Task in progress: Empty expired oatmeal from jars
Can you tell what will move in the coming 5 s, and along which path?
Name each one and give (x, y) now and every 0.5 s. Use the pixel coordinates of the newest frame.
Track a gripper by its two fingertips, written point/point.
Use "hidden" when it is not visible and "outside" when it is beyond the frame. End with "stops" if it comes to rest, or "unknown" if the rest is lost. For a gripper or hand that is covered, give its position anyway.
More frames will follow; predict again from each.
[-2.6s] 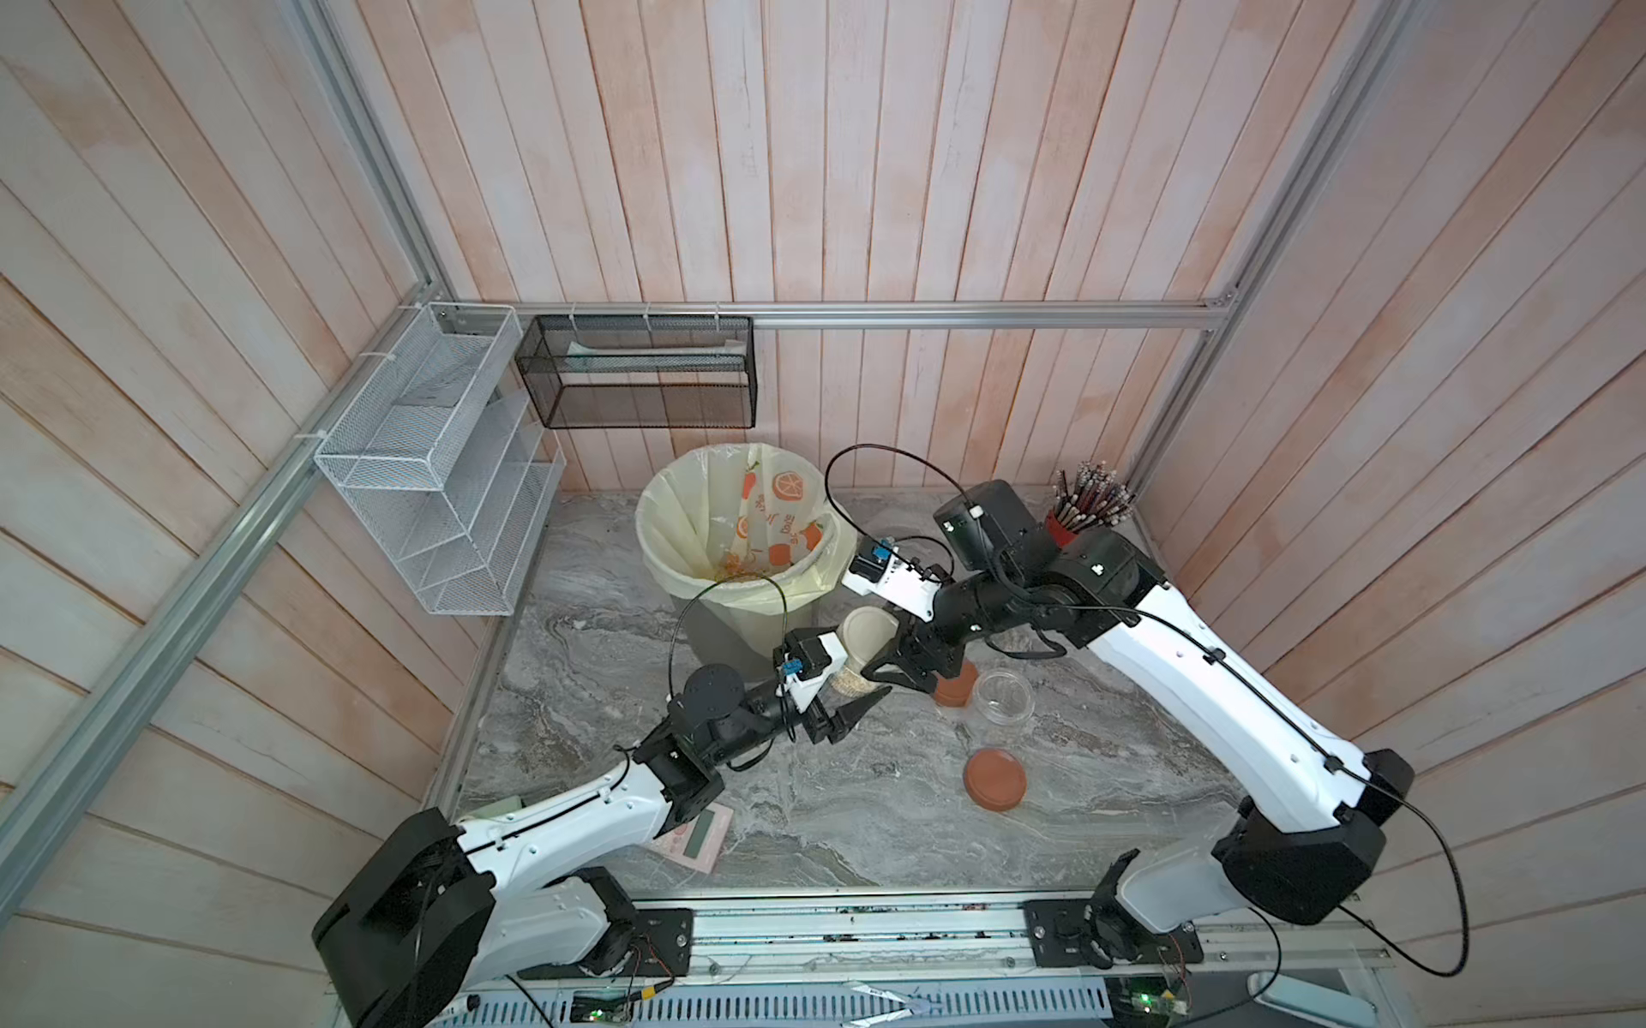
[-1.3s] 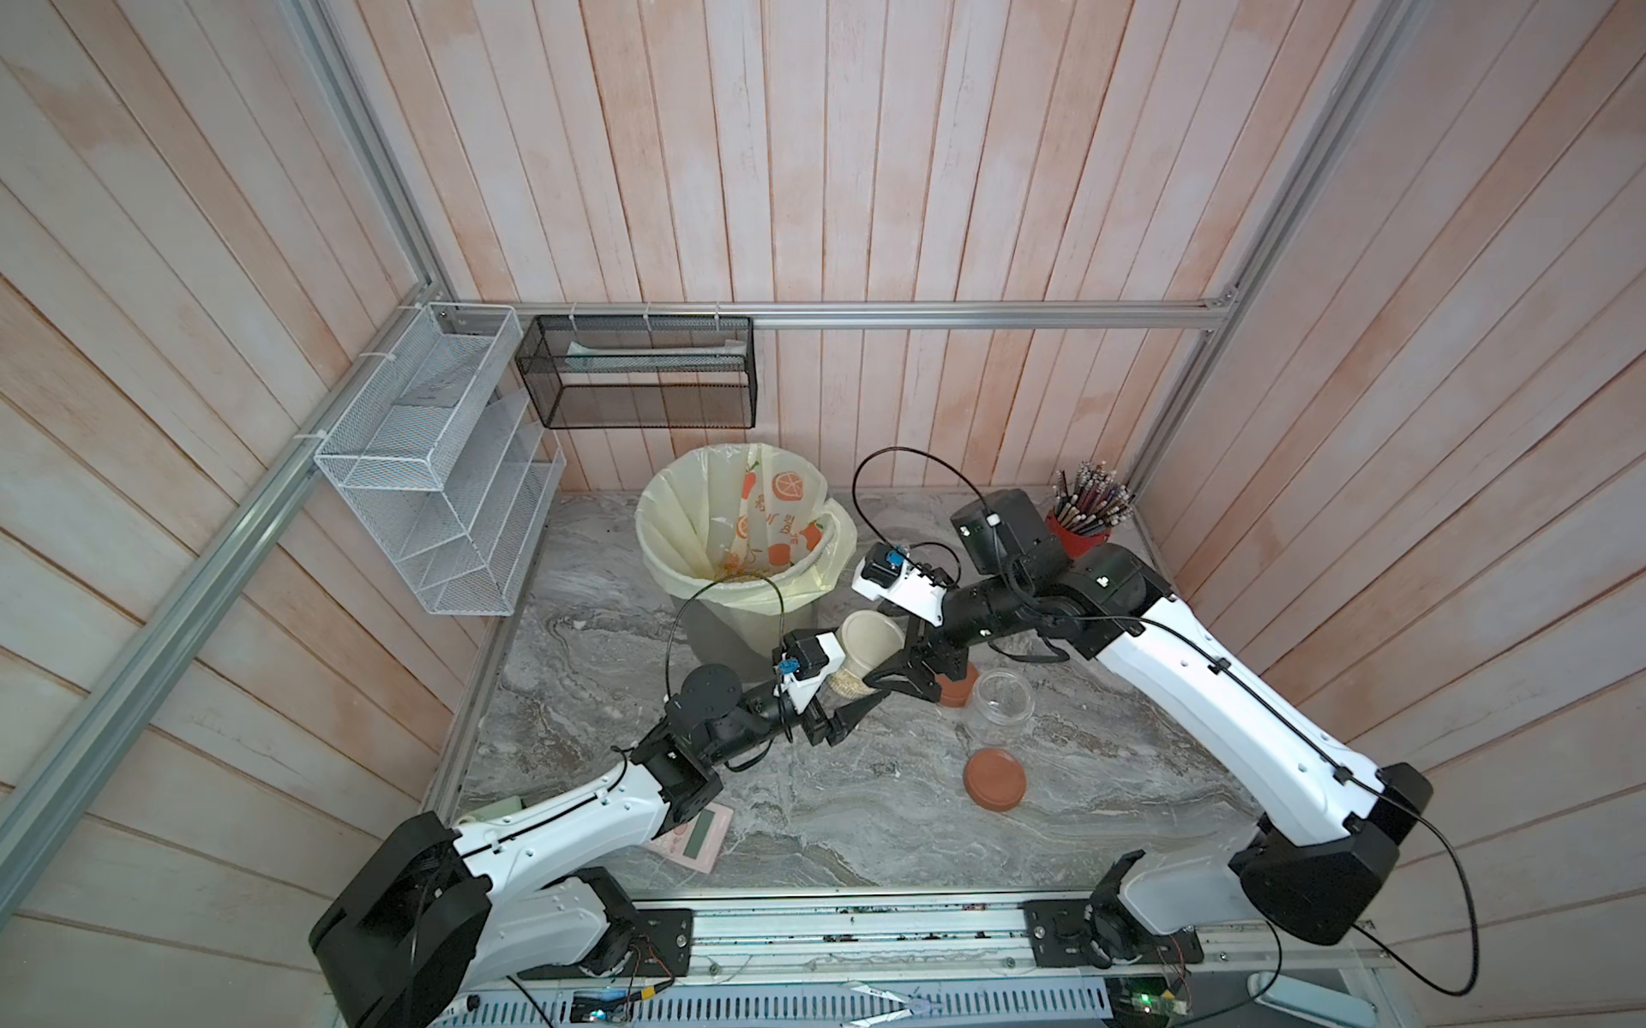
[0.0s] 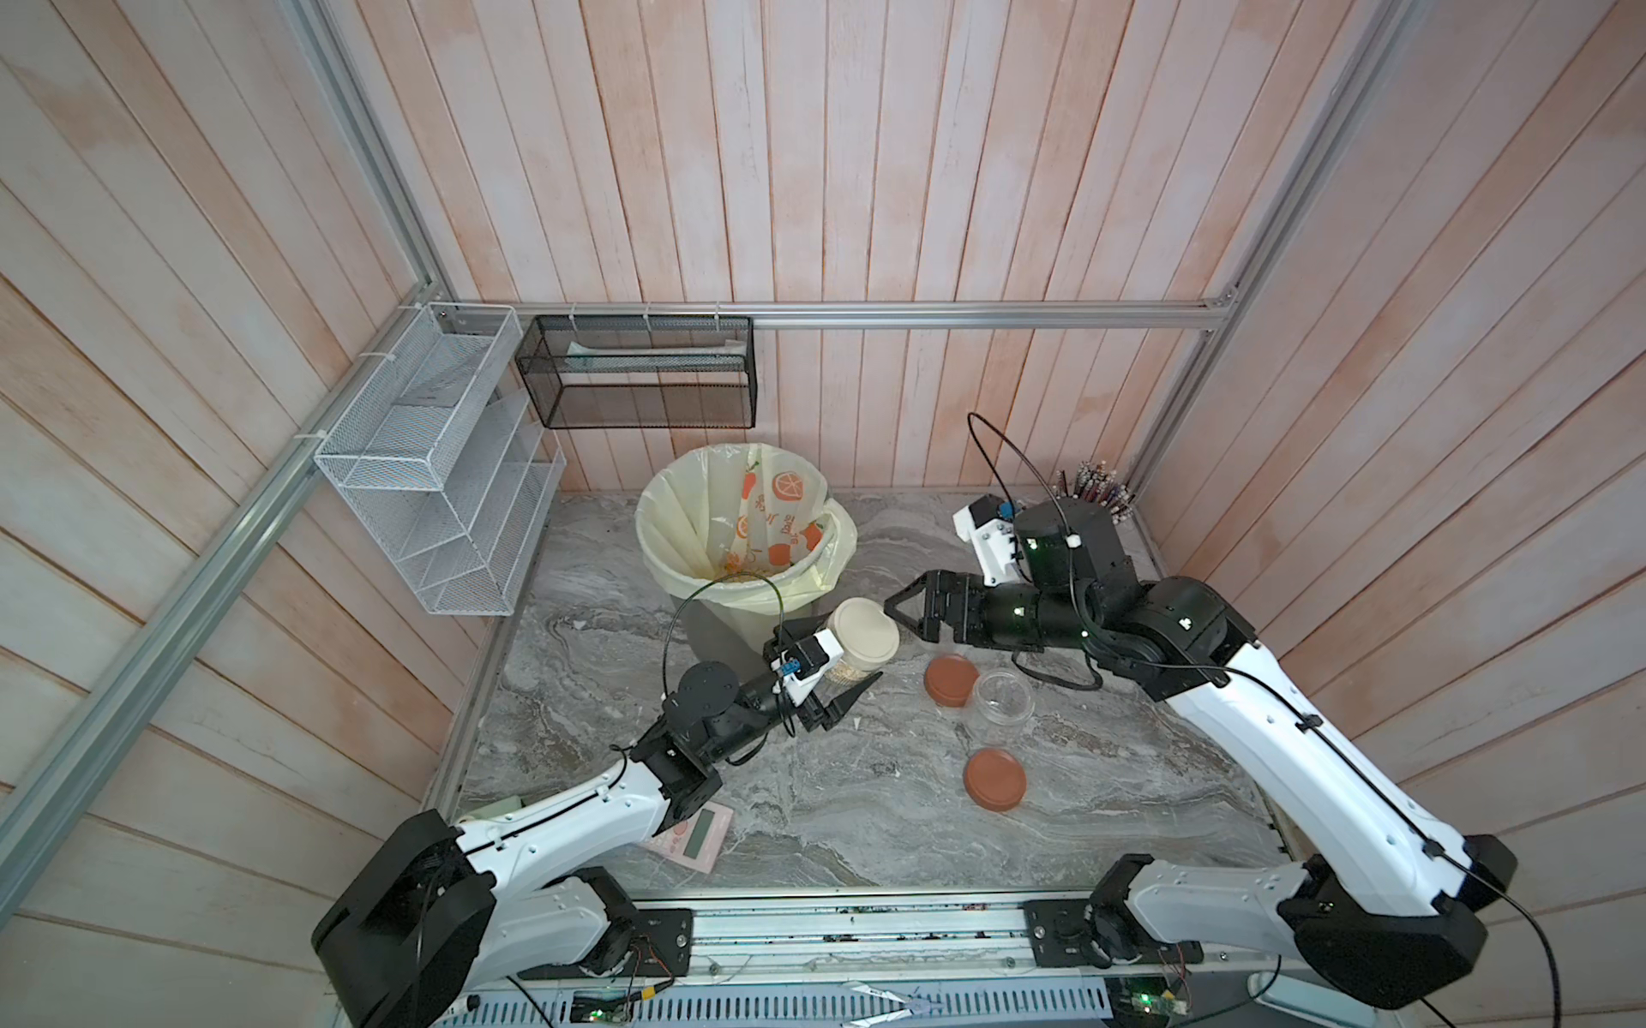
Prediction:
clear oatmeal jar: (851, 650) (853, 651) (854, 653) (854, 653) (846, 657) (838, 662) (837, 664) (833, 678) (800, 689) (787, 704) (774, 719)
cream jar lid: (864, 627) (865, 630) (867, 632) (867, 632) (860, 634) (853, 636) (854, 628) (873, 614) (907, 642) (903, 693) (900, 743)
left gripper: (828, 622)/(882, 673) (828, 621)/(882, 672) (828, 619)/(882, 671) (828, 619)/(882, 671) (824, 625)/(878, 675) (820, 635)/(874, 683) (818, 642)/(873, 689) (811, 657)/(871, 702) (769, 679)/(833, 714) (757, 694)/(822, 725) (745, 708)/(810, 736)
right gripper: (885, 607)/(908, 630) (855, 609)/(898, 634) (826, 612)/(887, 637) (828, 617)/(890, 635) (826, 632)/(883, 629) (829, 655)/(874, 616) (839, 663)/(872, 605) (859, 654)/(891, 593) (889, 677)/(925, 620) (884, 723)/(923, 675) (880, 769)/(920, 730)

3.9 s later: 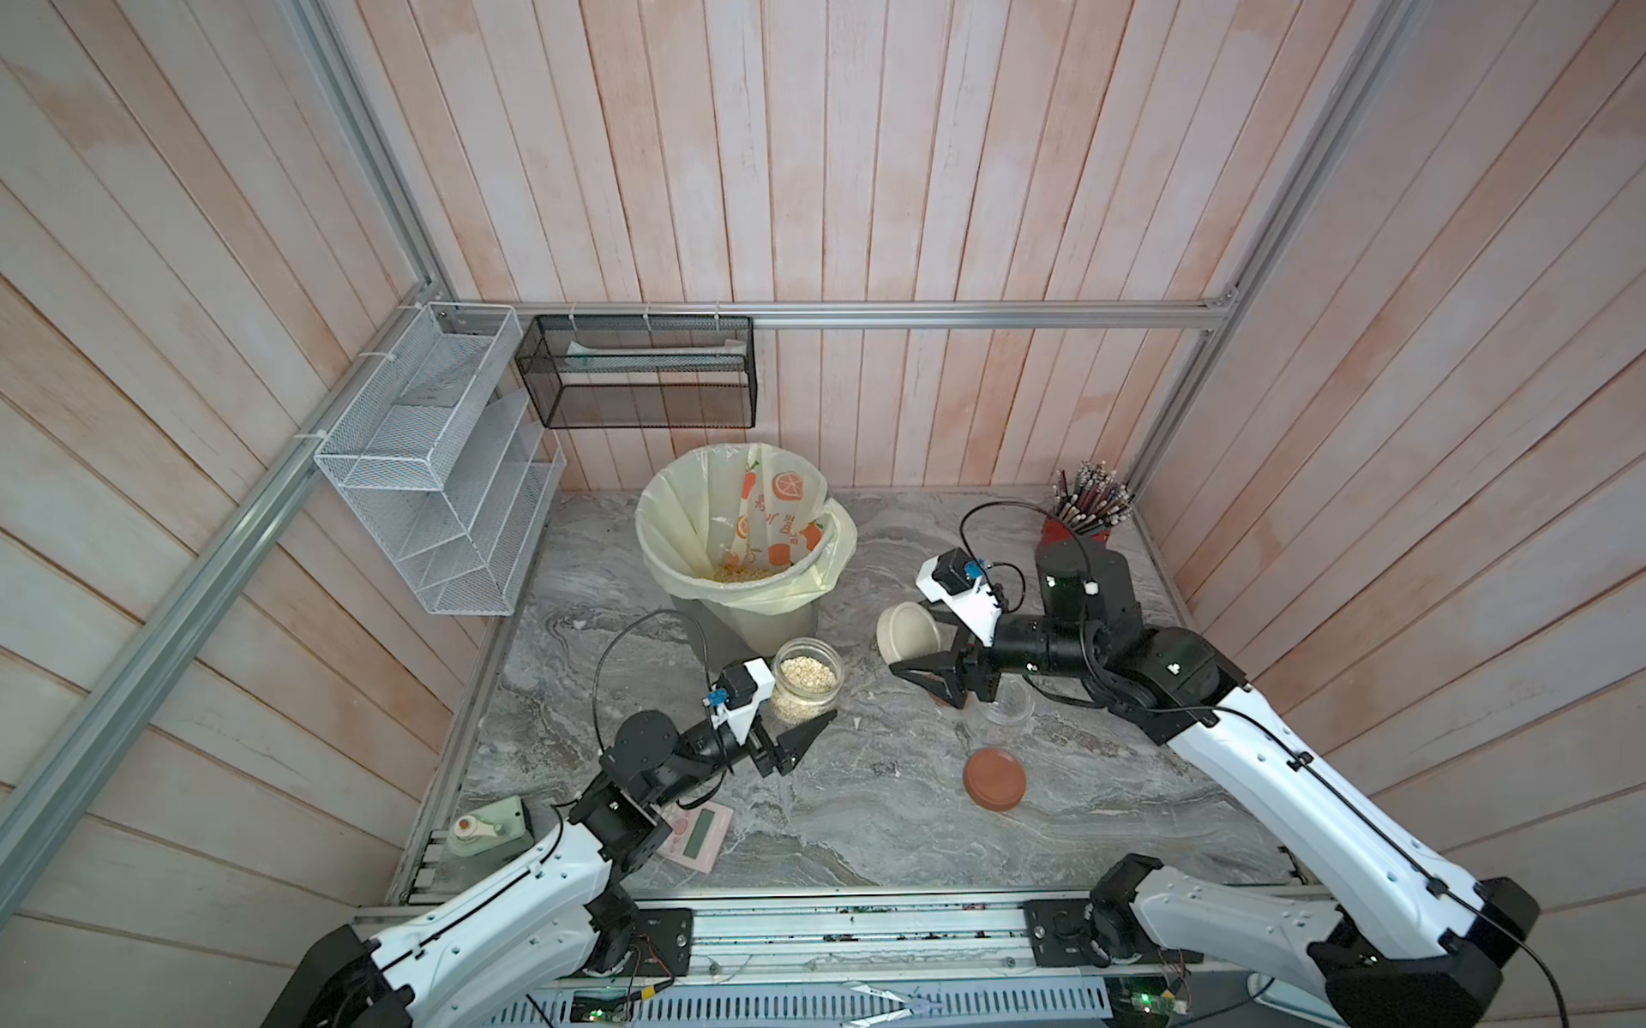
clear oatmeal jar: (802, 686) (790, 701) (777, 716) (766, 727) (766, 727) (766, 727) (768, 722) (772, 707) (779, 683) (786, 651) (792, 618)
cream jar lid: (908, 632) (904, 683) (901, 733) (898, 776) stops
left gripper: (772, 676)/(836, 712) (760, 691)/(824, 723) (748, 705)/(812, 734) (738, 717)/(802, 743) (738, 717)/(802, 743) (738, 717)/(802, 743) (739, 711)/(804, 738) (742, 697)/(808, 725) (748, 673)/(816, 701) (755, 642)/(824, 670) (761, 611)/(829, 639)
right gripper: (890, 668)/(926, 609) (885, 714)/(923, 664) (881, 760)/(920, 719) (877, 799)/(918, 766) (874, 802)/(918, 774) (872, 803)/(920, 776) (865, 789)/(919, 765) (855, 750)/(909, 738) (845, 713)/(904, 704) (840, 680)/(898, 661) (838, 648)/(889, 615)

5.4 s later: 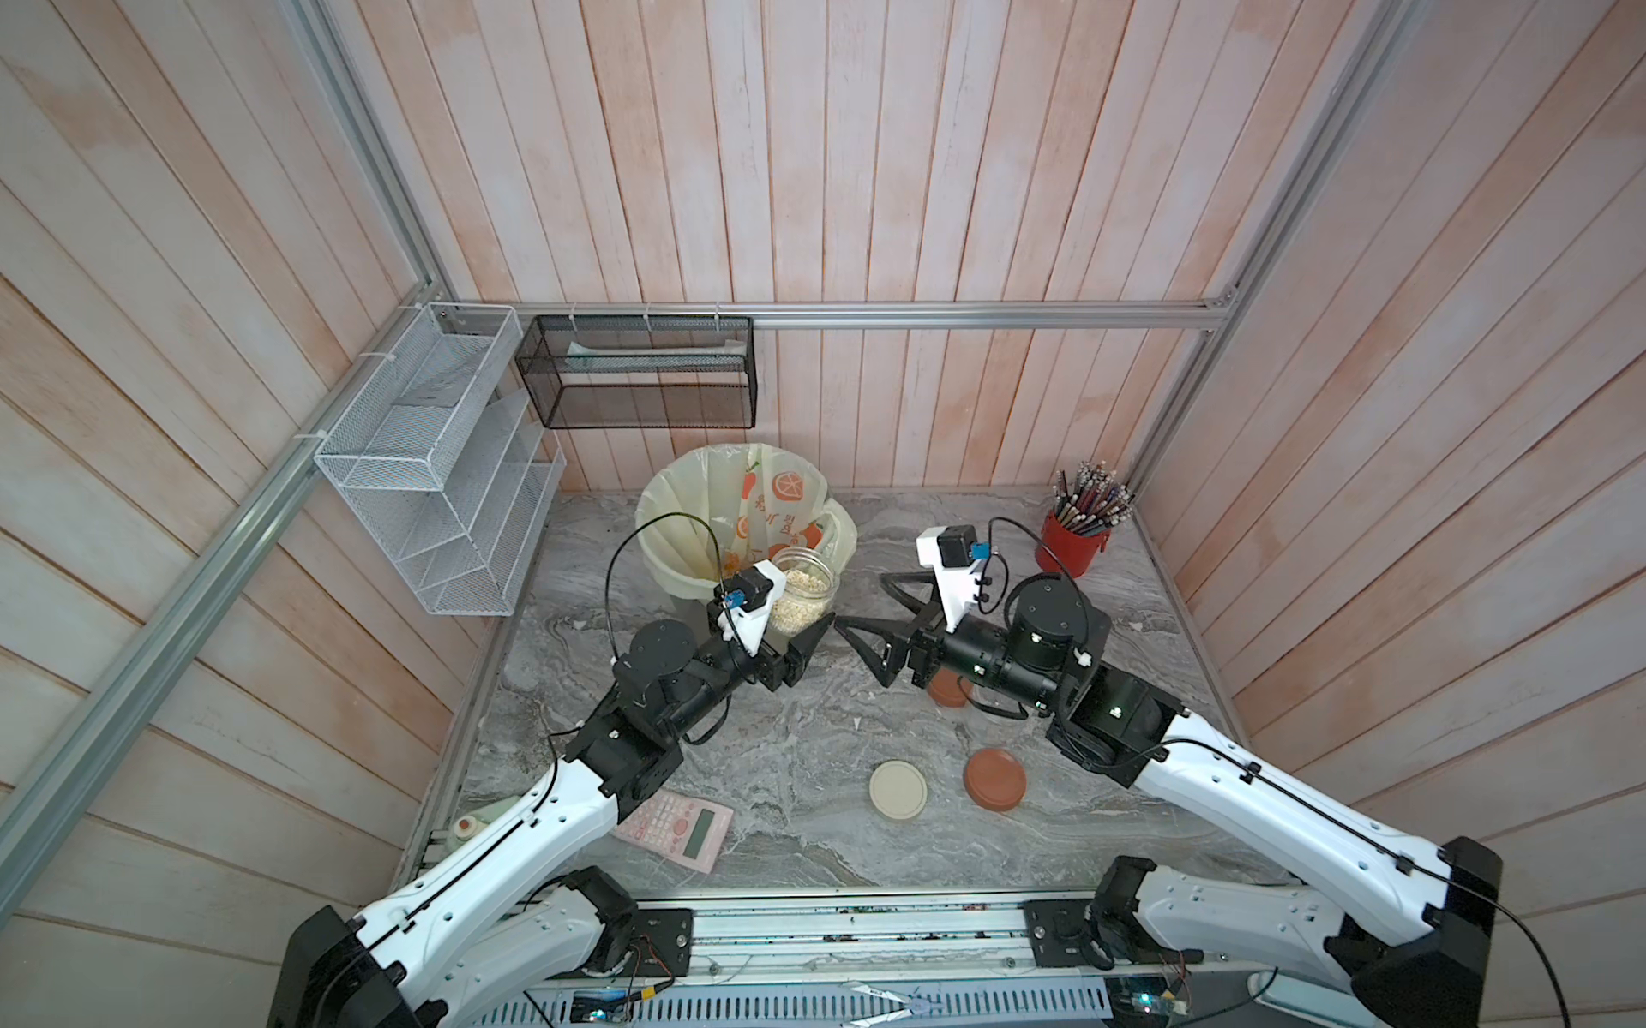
clear oatmeal jar: (797, 591) (788, 577) (779, 563) (775, 558) (773, 555) (772, 553) (772, 553) (772, 550) (772, 550) (761, 535) (751, 519)
left gripper: (766, 586)/(833, 614) (758, 574)/(823, 601) (750, 563)/(812, 589) (747, 558)/(807, 584) (745, 555)/(803, 583) (743, 553)/(800, 581) (743, 553)/(800, 581) (743, 553)/(800, 581) (736, 550)/(797, 578) (716, 553)/(775, 568) (697, 555)/(754, 558)
right gripper: (836, 622)/(882, 578) (803, 595)/(849, 553) (770, 568)/(817, 527) (761, 560)/(805, 521) (757, 556)/(799, 520) (754, 553)/(792, 519) (754, 553)/(792, 519) (754, 550)/(792, 519) (751, 547)/(790, 519) (737, 514)/(779, 527) (723, 481)/(769, 535)

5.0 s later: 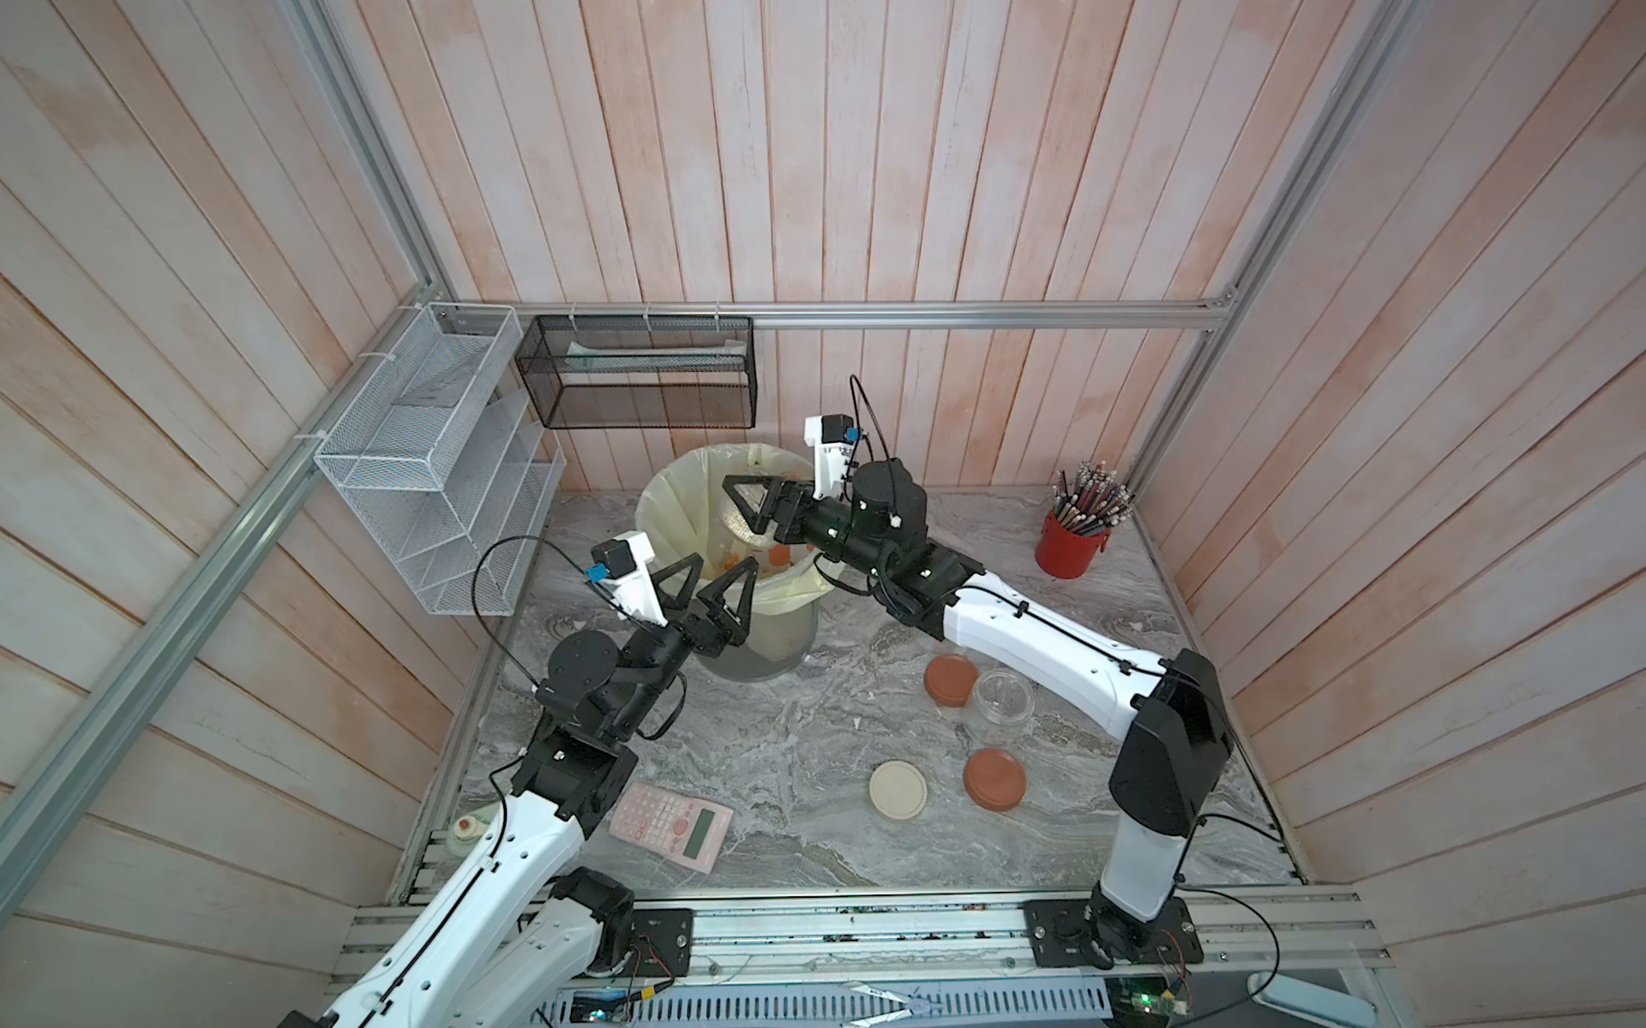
left gripper: (697, 555)/(754, 558) (712, 571)/(756, 555) (720, 565)/(733, 550) (720, 563)/(715, 540) (730, 549)/(724, 525) (730, 535)/(723, 509) (740, 534)/(735, 508) (736, 519)/(730, 488) (726, 517)/(721, 486) stops
right gripper: (723, 481)/(769, 535) (705, 475)/(748, 535) (705, 483)/(743, 542) (712, 486)/(746, 547) (709, 465)/(742, 529) (719, 463)/(747, 530) (726, 464)/(751, 531) (728, 457)/(751, 527) (720, 457)/(744, 527) stops

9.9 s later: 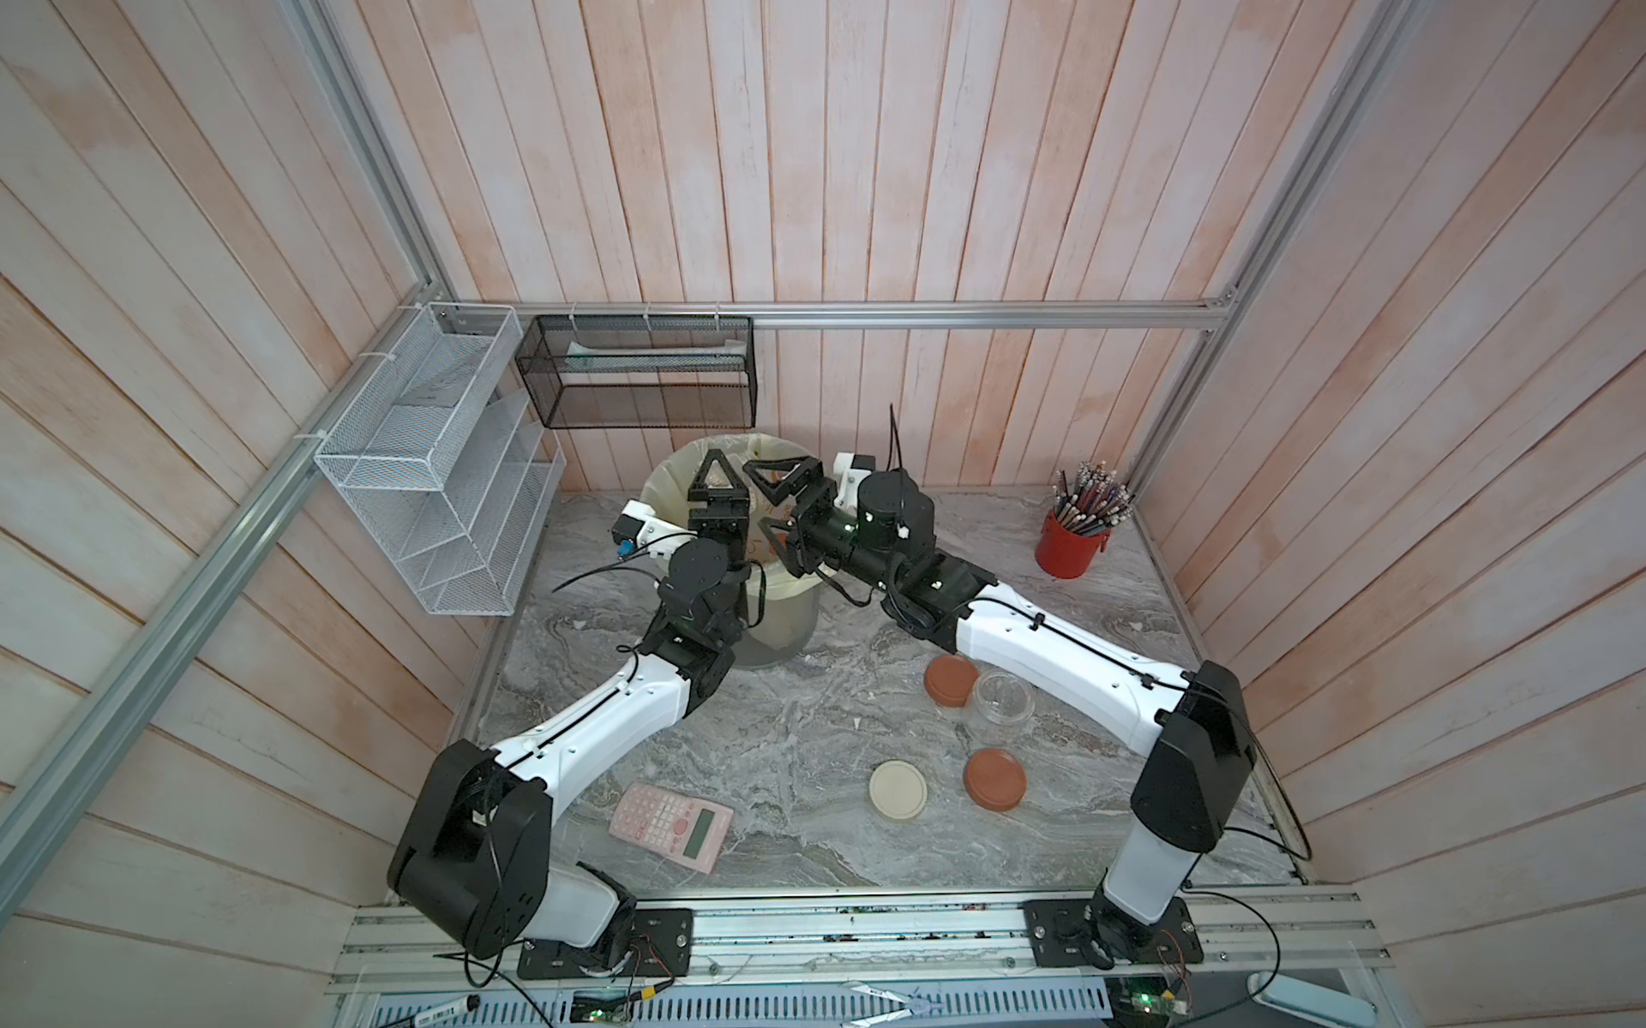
left gripper: (723, 496)/(715, 450) (728, 493)/(710, 442) (718, 494)/(698, 440) (721, 499)/(711, 447) (728, 499)/(734, 443) (734, 502)/(743, 451) (742, 504)/(758, 458) (760, 511)/(775, 465) (743, 512)/(756, 466) (743, 518)/(753, 472) (738, 503)/(746, 457)
right gripper: (743, 463)/(761, 522) (795, 455)/(815, 511) (833, 453)/(854, 506) (865, 459)/(888, 510) (874, 478)/(902, 527) (869, 484)/(898, 529) (854, 486)/(887, 527) (851, 496)/(882, 535) (843, 501)/(874, 540) (833, 506)/(866, 542) (826, 508)/(861, 544)

